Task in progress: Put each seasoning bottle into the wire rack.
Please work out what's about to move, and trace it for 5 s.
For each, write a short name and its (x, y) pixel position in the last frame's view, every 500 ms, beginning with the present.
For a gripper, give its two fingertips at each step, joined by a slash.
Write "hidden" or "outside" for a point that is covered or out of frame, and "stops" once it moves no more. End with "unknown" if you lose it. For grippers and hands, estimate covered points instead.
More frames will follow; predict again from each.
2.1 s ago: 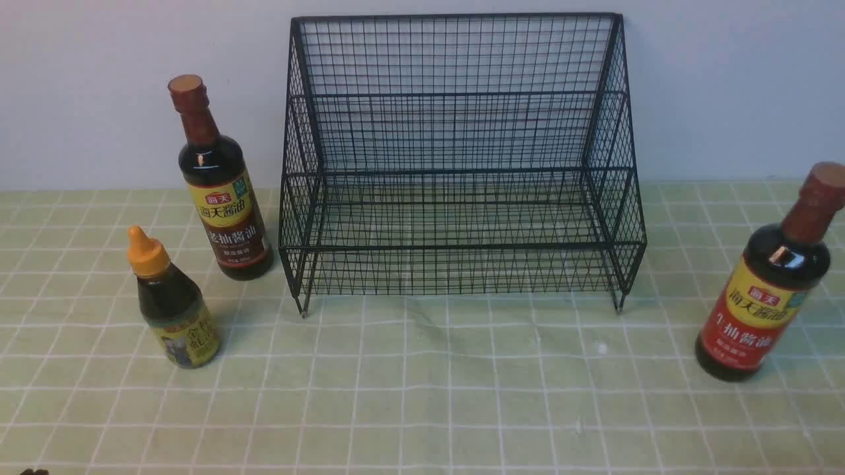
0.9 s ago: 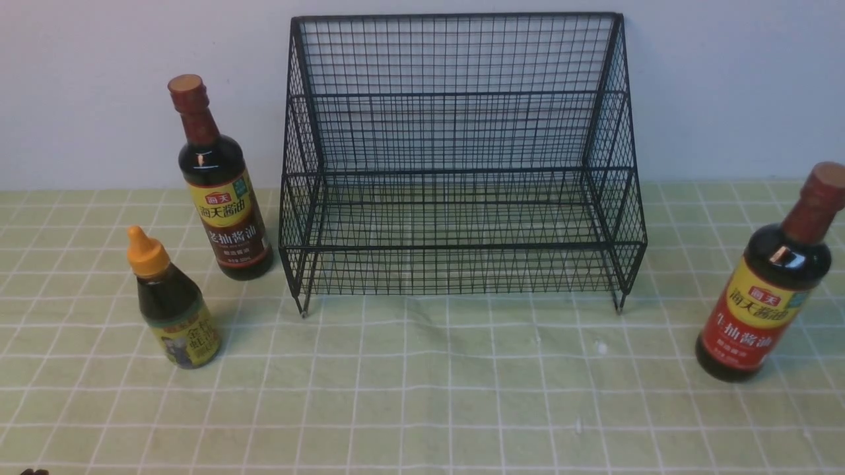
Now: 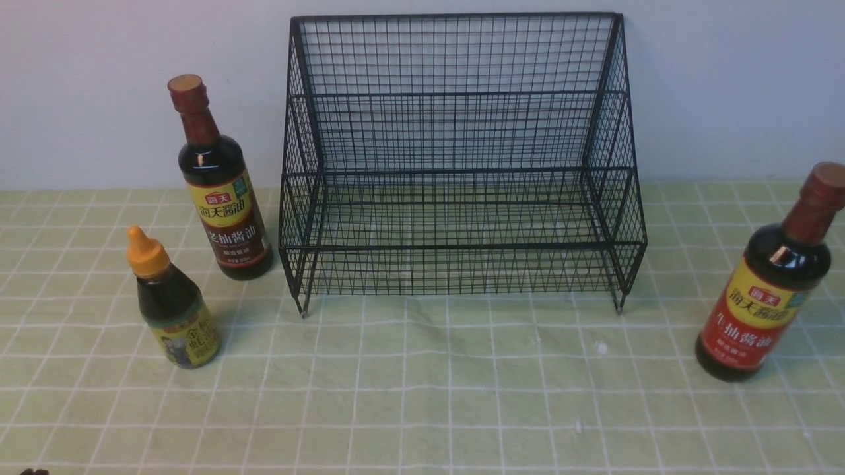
red-label soy sauce bottle: (771, 281) (771, 281) (794, 250) (721, 73) (610, 51) (578, 85) (566, 120) (558, 141) stops
robot's right gripper: outside (775, 177)/outside (798, 193)/(834, 191) outside outside (547, 32)/(574, 27) (555, 31)/(600, 24) outside outside outside outside

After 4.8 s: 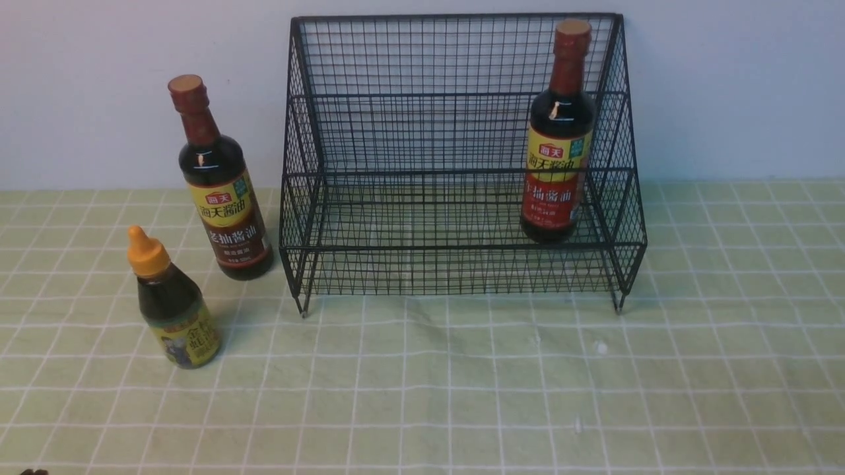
small orange-capped squeeze bottle: (174, 305) (174, 305) (174, 305) (174, 305) (174, 305) (174, 305) (155, 257) (136, 209) (168, 171) (263, 195) (358, 219)
robot's left gripper: outside outside outside (21, 432)/(21, 432) outside (64, 247)/(135, 251) (145, 238)/(198, 238) (134, 192)/(165, 194) outside (350, 94)/(375, 100) (359, 148)/(389, 158)

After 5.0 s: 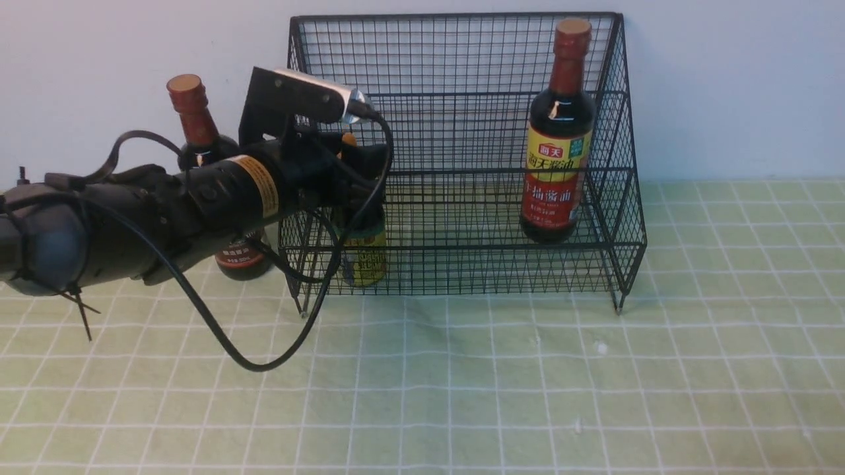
brown-label soy sauce bottle: (220, 187) (220, 187) (220, 187) (220, 187) (207, 114) (235, 18) (317, 49) (337, 79) (343, 114) (366, 140) (376, 141)
robot's left gripper: (359, 148)/(389, 158) (211, 63)/(268, 72) (149, 34)/(204, 38) (193, 91)/(240, 96) (179, 40)/(206, 41) outside outside outside (359, 2)/(383, 9) (367, 6)/(401, 13) outside

